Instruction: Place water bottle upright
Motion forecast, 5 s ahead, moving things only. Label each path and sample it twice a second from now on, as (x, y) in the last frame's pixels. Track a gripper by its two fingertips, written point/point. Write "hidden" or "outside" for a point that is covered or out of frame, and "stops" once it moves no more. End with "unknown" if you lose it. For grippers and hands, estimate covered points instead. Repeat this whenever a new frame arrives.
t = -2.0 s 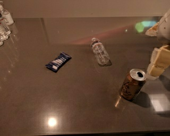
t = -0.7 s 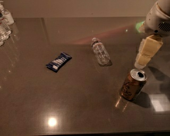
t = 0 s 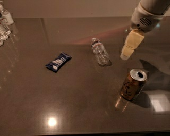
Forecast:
clear plastic water bottle: (100, 52) (100, 52) (100, 52) (100, 52) (100, 52) (100, 52) (100, 52) (100, 52) (100, 52) (102, 51) (104, 49)
robot gripper with yellow fingers: (124, 58)/(131, 28) (113, 54)/(129, 30) (104, 50)/(129, 33) (98, 49)/(125, 35) (93, 49)/(120, 37) (89, 50)/(115, 39) (87, 50)/(112, 40) (87, 50)/(113, 40) (88, 50)/(114, 41) (92, 51)/(109, 44) (95, 50)/(106, 44)

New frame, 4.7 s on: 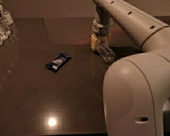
clear plastic water bottle: (104, 51) (104, 49) (103, 45) (103, 41) (102, 37) (102, 34) (102, 31) (105, 33) (107, 35) (109, 36) (110, 37)
robot gripper with yellow fingers: (94, 51)/(107, 45) (95, 50)/(106, 43) (95, 46)/(104, 40) (94, 42)/(101, 36) (94, 38)/(99, 31) (94, 35)/(100, 28) (95, 31)/(100, 24) (98, 33)/(104, 26) (101, 35)/(108, 27) (103, 37)/(110, 29) (104, 38)/(111, 30)

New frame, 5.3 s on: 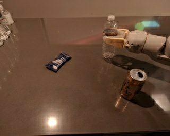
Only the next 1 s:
clear plastic water bottle: (110, 38) (110, 40) (110, 41)
robot gripper with yellow fingers: (104, 39)/(111, 31) (103, 41)/(111, 33) (104, 42)/(112, 34)

